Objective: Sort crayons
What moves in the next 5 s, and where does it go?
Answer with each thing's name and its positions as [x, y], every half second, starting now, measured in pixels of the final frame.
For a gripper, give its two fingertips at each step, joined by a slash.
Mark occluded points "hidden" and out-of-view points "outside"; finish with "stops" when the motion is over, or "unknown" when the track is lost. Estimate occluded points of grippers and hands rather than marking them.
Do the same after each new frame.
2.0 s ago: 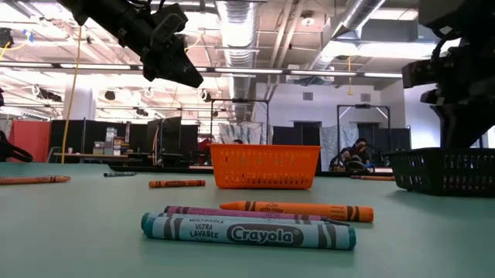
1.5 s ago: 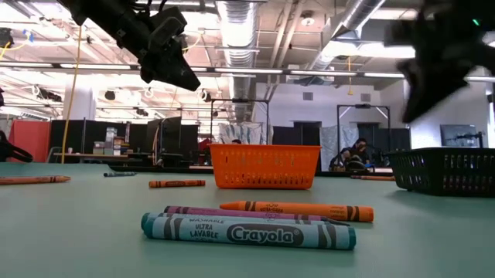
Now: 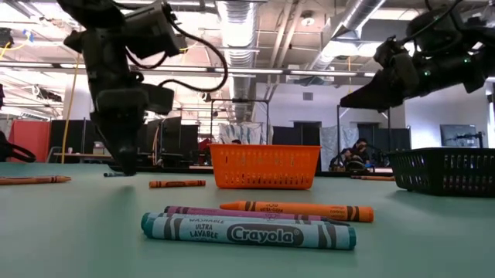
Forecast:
orange crayon: [177, 184] [182, 184] [187, 184] [191, 174] [193, 128] [219, 118] [263, 133] hidden hidden hidden hidden
teal crayon: [250, 232] [264, 233] [277, 233] [288, 233] stops
teal crayon: [244, 225] [257, 225] [270, 225] [280, 225] stops
purple crayon: [256, 217] [268, 217] [279, 218] [288, 218] stops
orange crayon: [297, 211] [306, 211] [315, 210] [322, 210] stops
orange plastic basket: [265, 166] [268, 166] [272, 166] stops
robot's left gripper: [133, 174]/[134, 173] [169, 162]/[170, 160] [176, 185]/[176, 185] [169, 199]/[169, 200] [169, 145]/[170, 145] [237, 102]/[238, 101] [266, 138]/[267, 138] [260, 142]/[262, 141] [227, 134]/[230, 133] [155, 130]/[160, 132] [128, 161]/[134, 162]
robot's right gripper: [340, 102]/[339, 104] [340, 102]/[340, 104] [341, 103]/[340, 105] [341, 105]/[340, 107] [341, 105]/[341, 107] [341, 105]/[340, 107] [341, 106]/[341, 108] [342, 108]/[341, 109] [343, 109]/[342, 110] stops

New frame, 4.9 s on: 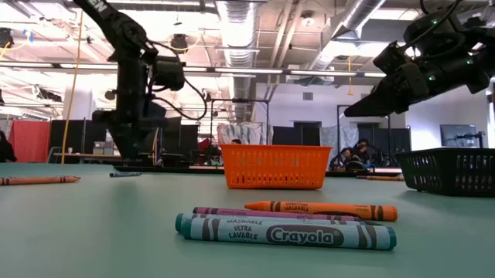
teal crayon: [125, 175] [125, 175] [130, 172] [164, 153] [219, 118] hidden hidden hidden hidden hidden hidden
robot's left gripper: [127, 158]/[134, 159] [119, 172]/[125, 174] [119, 179]/[121, 179] [166, 156]/[166, 156] [227, 120]/[227, 120] [261, 140]/[262, 140] [260, 151]/[261, 151] [242, 138]/[245, 140] [231, 95]/[231, 92] [336, 27]/[336, 15] [319, 127]/[316, 121]

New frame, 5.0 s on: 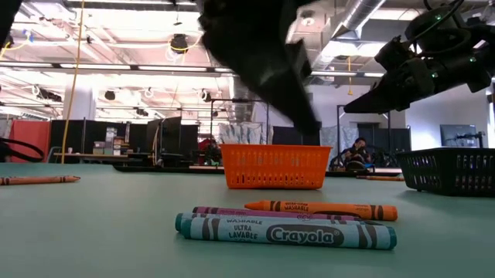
teal crayon: [288, 233] [288, 233] [288, 233] [278, 230] [251, 223] [237, 220] [234, 219] [224, 218] [264, 175] [306, 126] [292, 122]
teal crayon: [280, 225] [280, 225] [280, 225] [280, 224] [282, 219] [290, 206] [295, 202] stops
purple crayon: [287, 218] [287, 218] [287, 218] [288, 217] [289, 215] [298, 204] [303, 199] stops
orange crayon: [322, 210] [322, 210] [322, 210] [322, 210] [322, 210] [324, 203] [324, 198] [324, 196] stops
robot's left gripper: [319, 127]/[316, 121] [328, 105]/[323, 92] [345, 143]/[344, 133] [328, 156]/[330, 149] [286, 268]/outside [265, 254]/[255, 263] [256, 154]/[245, 151] [174, 241]/[158, 248] [186, 233]/[184, 234] [295, 128]/[295, 128] [277, 127]/[277, 127]
robot's right gripper: [345, 108]/[343, 109] [345, 108]/[343, 109] [342, 101]/[340, 101] [342, 102]/[340, 102] [345, 108]/[343, 109] [351, 114]/[348, 114] stops

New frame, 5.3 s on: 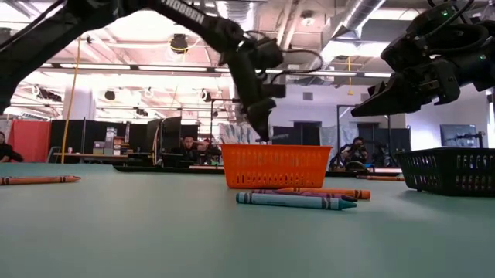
teal crayon: hidden hidden hidden hidden hidden hidden hidden hidden hidden [200, 120] [239, 117]
robot's left gripper: [267, 141]/[267, 141] [259, 146]/[260, 146] [217, 136]/[219, 136] [159, 140]/[160, 140] [72, 154]/[68, 151] outside outside outside outside [189, 116]/[189, 117] [280, 104]/[280, 104]
robot's right gripper: [354, 112]/[351, 113] [354, 112]/[351, 113] [356, 115]/[353, 116] [363, 124]/[359, 125] [367, 119]/[363, 121] [354, 97]/[350, 98] [346, 90]/[343, 90] [345, 90]/[342, 90] [345, 90]/[342, 90] stops

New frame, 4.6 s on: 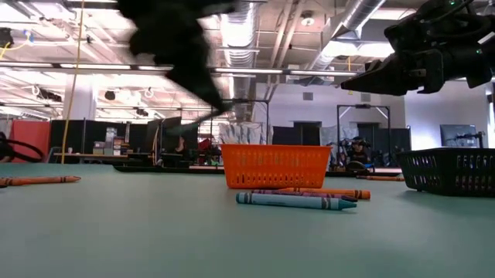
orange crayon: [323, 194] [323, 194] [323, 194] [323, 194] [323, 194] [323, 194] [323, 194] [323, 194] [323, 194] [323, 194] [306, 176]
teal crayon: [200, 120] [249, 117] [253, 133] [259, 140] hidden hidden hidden hidden hidden hidden hidden
robot's left gripper: [235, 109]/[235, 110] [274, 105]/[274, 105] [266, 132]/[266, 132] [266, 135]/[267, 135] [257, 123]/[260, 124] [213, 107]/[214, 108] [193, 90]/[193, 90] [180, 75]/[180, 75] [170, 63]/[170, 63] [168, 72]/[168, 72] [167, 75]/[167, 75]
robot's right gripper: [343, 85]/[340, 85] [344, 86]/[340, 86] [342, 80]/[339, 79] [340, 72]/[338, 72] [339, 89]/[337, 90] [337, 95]/[338, 98] [345, 114]/[346, 117] [362, 118]/[359, 124] [343, 164]/[340, 168] [327, 185]/[324, 189] [333, 213]/[332, 212]

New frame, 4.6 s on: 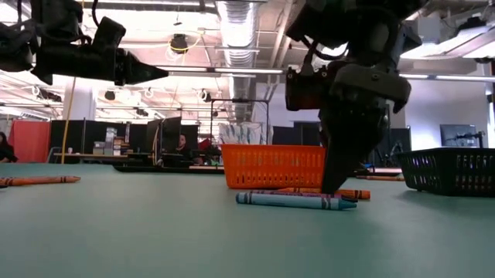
orange crayon: [323, 194] [302, 171] [281, 149] [267, 139] [264, 144] hidden hidden hidden hidden hidden hidden
robot's left gripper: [168, 72]/[168, 72] [167, 75]/[167, 75] [167, 75]/[167, 75] [167, 80]/[167, 80] [166, 86]/[166, 86] [166, 86]/[166, 86] [166, 88]/[166, 88] [166, 87]/[166, 87] stops
robot's right gripper: [329, 201]/[327, 203] [330, 196]/[330, 196] [283, 101]/[283, 101] [265, 146]/[265, 146] [269, 149]/[268, 148] [291, 135]/[290, 136] [405, 91]/[404, 100] outside outside outside outside

